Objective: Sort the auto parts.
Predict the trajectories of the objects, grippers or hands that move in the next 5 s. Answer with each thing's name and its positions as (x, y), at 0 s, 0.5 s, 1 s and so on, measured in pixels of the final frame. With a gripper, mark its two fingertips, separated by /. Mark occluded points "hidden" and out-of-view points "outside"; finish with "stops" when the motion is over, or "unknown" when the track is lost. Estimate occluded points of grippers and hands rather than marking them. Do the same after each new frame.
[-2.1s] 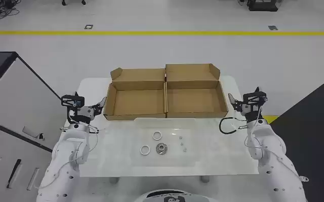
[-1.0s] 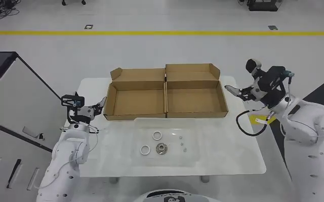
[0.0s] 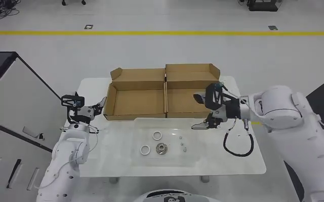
robot's right gripper: (191, 131)/(195, 97) (190, 144)/(188, 110) (191, 150)/(184, 117) (190, 155)/(182, 123) (187, 155)/(182, 124) (187, 155)/(181, 124) (189, 158)/(184, 128) (188, 157)/(184, 131) (186, 154)/(184, 141) (187, 155)/(185, 141) (186, 155)/(185, 144)

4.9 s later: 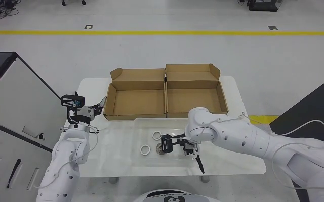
silver bolt: (185, 149) (185, 149) (184, 148) (181, 136) (172, 126) (159, 111) (160, 105) (164, 102) (165, 103) (168, 103) (184, 97)
robot's right gripper: (186, 155)/(185, 143) (186, 151)/(186, 148) (185, 146)/(185, 146) (184, 133)/(184, 132) (174, 124)/(174, 123) (160, 107)/(160, 107) (162, 103)/(161, 102) (165, 96)/(165, 96) (167, 98)/(167, 98) (167, 100)/(166, 100) (184, 90)/(184, 90)

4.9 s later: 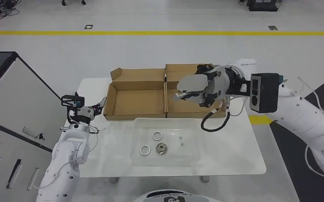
silver bolt: (179, 96) (205, 101) (213, 100) (201, 100) (231, 109) (235, 119) (181, 95) (213, 105) (242, 100) (239, 98) (223, 91)
robot's right gripper: (181, 91)/(181, 90) (206, 94)/(206, 93) (232, 92)/(232, 91) (190, 92)/(190, 91) (233, 97)/(233, 96) (232, 109)/(232, 108) (183, 90)/(183, 90) (213, 97)/(213, 96) (239, 91)/(239, 90) (238, 91)/(238, 90) (204, 82)/(204, 82)

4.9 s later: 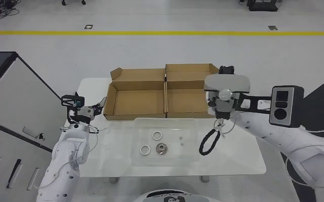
silver bolt: (225, 94) (212, 79) (199, 63) hidden hidden hidden hidden hidden hidden (204, 98) (204, 98)
robot's right gripper: (223, 88)/(223, 87) (208, 64)/(208, 63) (201, 57)/(201, 57) (199, 69)/(199, 69) (203, 76)/(203, 76) (210, 81)/(210, 81) (205, 94)/(205, 94) (206, 99)/(206, 98) (205, 104)/(204, 93) (204, 95)/(201, 70) (193, 98)/(186, 70)

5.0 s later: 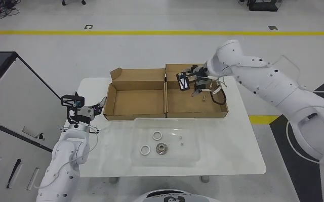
robot's right gripper: (193, 98)/(186, 70) (199, 124)/(186, 91) (198, 135)/(185, 101) (189, 145)/(187, 111) (182, 155)/(182, 123) (184, 154)/(184, 134) (183, 153)/(184, 138) (183, 153)/(183, 139) (182, 151)/(183, 138) stops

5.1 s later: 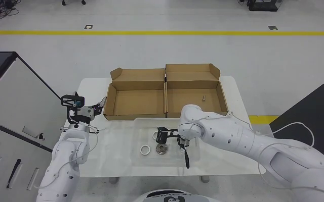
small silver nut: hidden hidden hidden hidden hidden (174, 130) (175, 122) (174, 113) (170, 110) (175, 104) (214, 80)
robot's right gripper: (182, 149)/(183, 140) (182, 149)/(183, 140) (181, 149)/(183, 140) (182, 144)/(182, 144) (177, 141)/(177, 140) (171, 136)/(171, 136) (176, 121)/(176, 121) (172, 109)/(172, 109) (169, 108)/(168, 107) (173, 101)/(173, 101) (209, 78)/(209, 78)

